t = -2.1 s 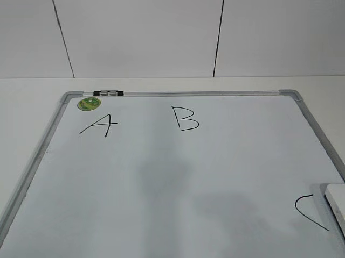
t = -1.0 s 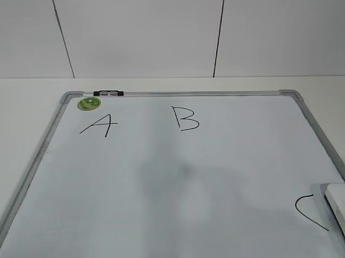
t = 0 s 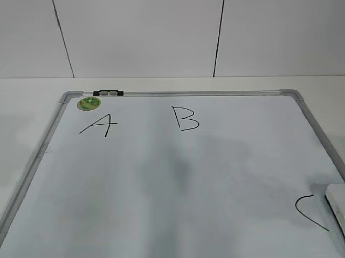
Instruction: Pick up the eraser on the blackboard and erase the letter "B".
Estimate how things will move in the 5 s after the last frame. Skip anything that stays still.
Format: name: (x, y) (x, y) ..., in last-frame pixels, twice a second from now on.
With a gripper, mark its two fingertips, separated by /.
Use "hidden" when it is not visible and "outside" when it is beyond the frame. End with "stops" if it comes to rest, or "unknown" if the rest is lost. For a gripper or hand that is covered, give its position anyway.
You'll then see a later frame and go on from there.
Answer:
left gripper: outside outside (3, 157)/(19, 155) (12, 164)/(28, 163) (17, 169)/(33, 168) (18, 170)/(33, 169) (19, 171)/(33, 170) (22, 171)/(33, 170) (25, 171)/(33, 170) stops

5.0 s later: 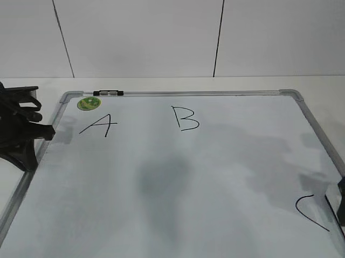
white board eraser: (344, 211) (344, 211) (344, 211) (344, 211) (344, 200) (342, 181) (326, 141) (263, 120) (221, 114) (200, 120) (183, 127)
right gripper: (341, 225)/(344, 224) (338, 231)/(344, 230) (339, 232)/(344, 231) (340, 232)/(344, 230) (340, 215)/(344, 213) (327, 189)/(344, 186) (301, 145)/(344, 137) (243, 122)/(279, 115) (204, 116)/(236, 109) (185, 123)/(215, 114) (167, 131)/(198, 120)

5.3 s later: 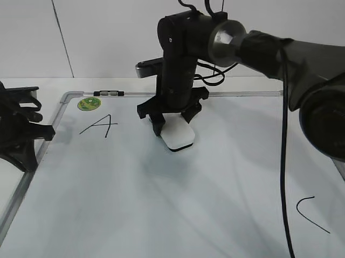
white board eraser: (173, 131) (175, 129) (179, 127) (182, 125) (183, 121) (182, 115) stops
right gripper: (157, 135)/(188, 123) (159, 134)/(190, 122) (162, 131)/(193, 121) (165, 129)/(196, 120) (166, 123)/(197, 115) (166, 117)/(196, 110) stops

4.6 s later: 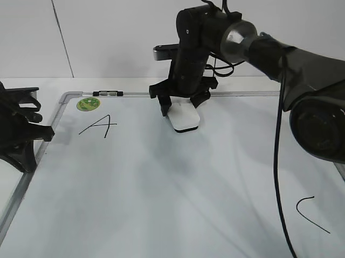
white board eraser: (182, 114) (182, 114) (176, 120) (188, 116) (205, 112) (176, 122) (190, 117) (212, 106) (254, 114) (318, 121) (318, 130)
right gripper: (164, 116)/(195, 108) (165, 116)/(195, 108) (159, 123)/(190, 112) (171, 120)/(201, 108) (189, 115)/(218, 105) (159, 126)/(189, 115) (174, 120)/(204, 110) (195, 109)/(227, 100) (234, 118)/(271, 108) (295, 127)/(338, 119) (295, 130)/(337, 123)

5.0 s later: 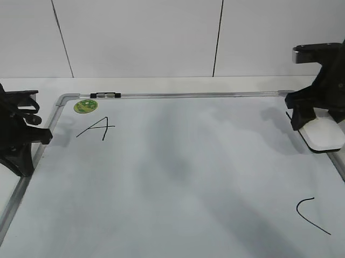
white board eraser: (318, 130) (318, 130) (315, 130) (313, 134) (312, 134) (310, 137) (308, 139) stops
left gripper: (21, 176)/(29, 176) (21, 176)/(29, 176) (21, 176)/(29, 176) (21, 176)/(29, 176) (21, 176)/(29, 176) (21, 176)/(29, 176) (21, 176)/(29, 176) (11, 169)/(25, 168) (1, 161)/(20, 160) outside outside
right gripper: (295, 130)/(337, 123) (297, 131)/(338, 124) (296, 130)/(335, 125) (295, 136)/(333, 131) (294, 136)/(332, 131) (293, 135)/(329, 134) (297, 118)/(333, 119) (310, 82)/(339, 84) (322, 46)/(344, 47) outside outside

